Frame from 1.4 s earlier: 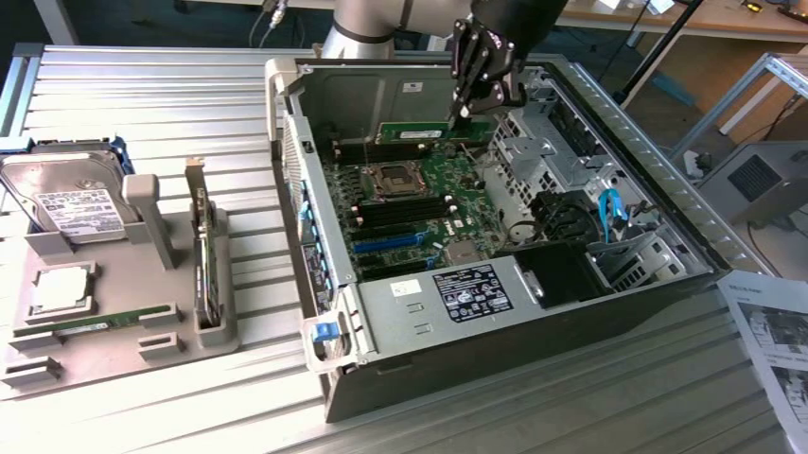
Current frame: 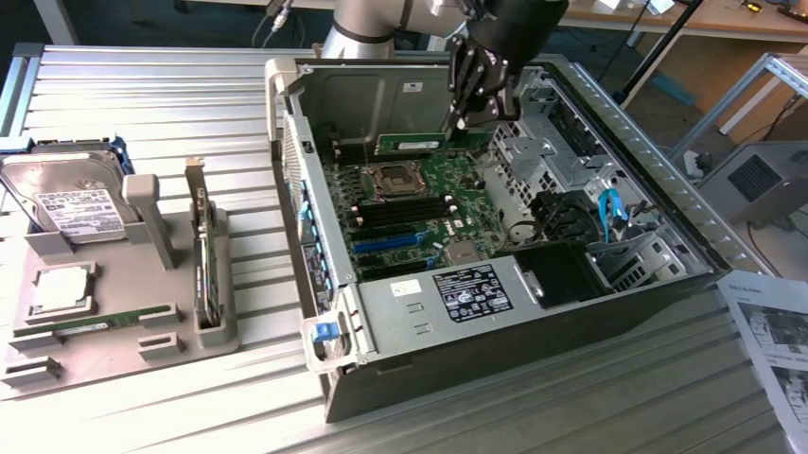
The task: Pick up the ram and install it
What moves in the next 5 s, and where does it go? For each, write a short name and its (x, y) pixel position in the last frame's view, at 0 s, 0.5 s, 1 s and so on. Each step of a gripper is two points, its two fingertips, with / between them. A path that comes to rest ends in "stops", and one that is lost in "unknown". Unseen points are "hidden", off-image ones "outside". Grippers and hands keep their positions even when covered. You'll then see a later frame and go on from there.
green RAM stick: (432, 143) (431, 145) (430, 148) (429, 151) (428, 154) (427, 158) (427, 161) (426, 163) (425, 167) (424, 171) (423, 174)
gripper: (452, 136)/(453, 137) (451, 139)/(452, 141) (451, 142)/(451, 144) (450, 145)/(450, 147) (448, 149)/(449, 150) (447, 151)/(448, 153) (446, 154)/(447, 155) (445, 157)/(446, 158) (444, 161)/(444, 162) (443, 164)/(443, 165) (442, 167)/(442, 169)

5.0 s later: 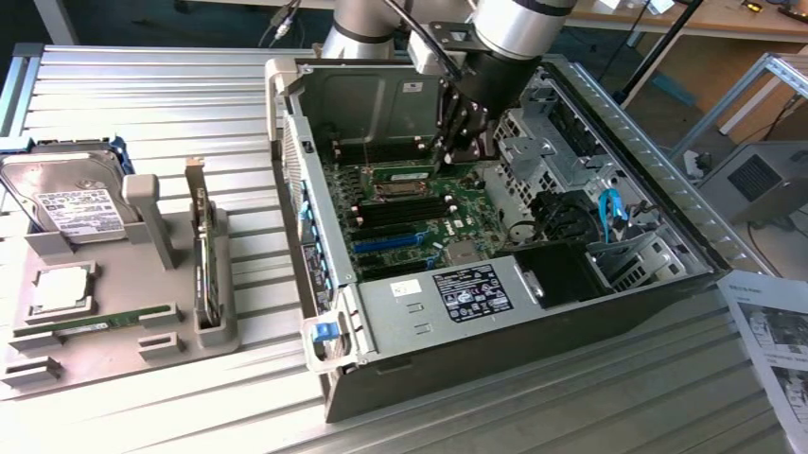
green RAM stick: (423, 174) (422, 177) (422, 178) (422, 178) (424, 179) (425, 180) (425, 182) (424, 184) (422, 186) stops
gripper: (442, 167)/(442, 169) (441, 171)/(441, 173) (441, 172)/(441, 173) (441, 172)/(441, 173) (443, 172)/(444, 173) (443, 173)/(444, 174) (443, 174)/(443, 176) (442, 177)/(442, 178) (441, 179)/(442, 180) stops

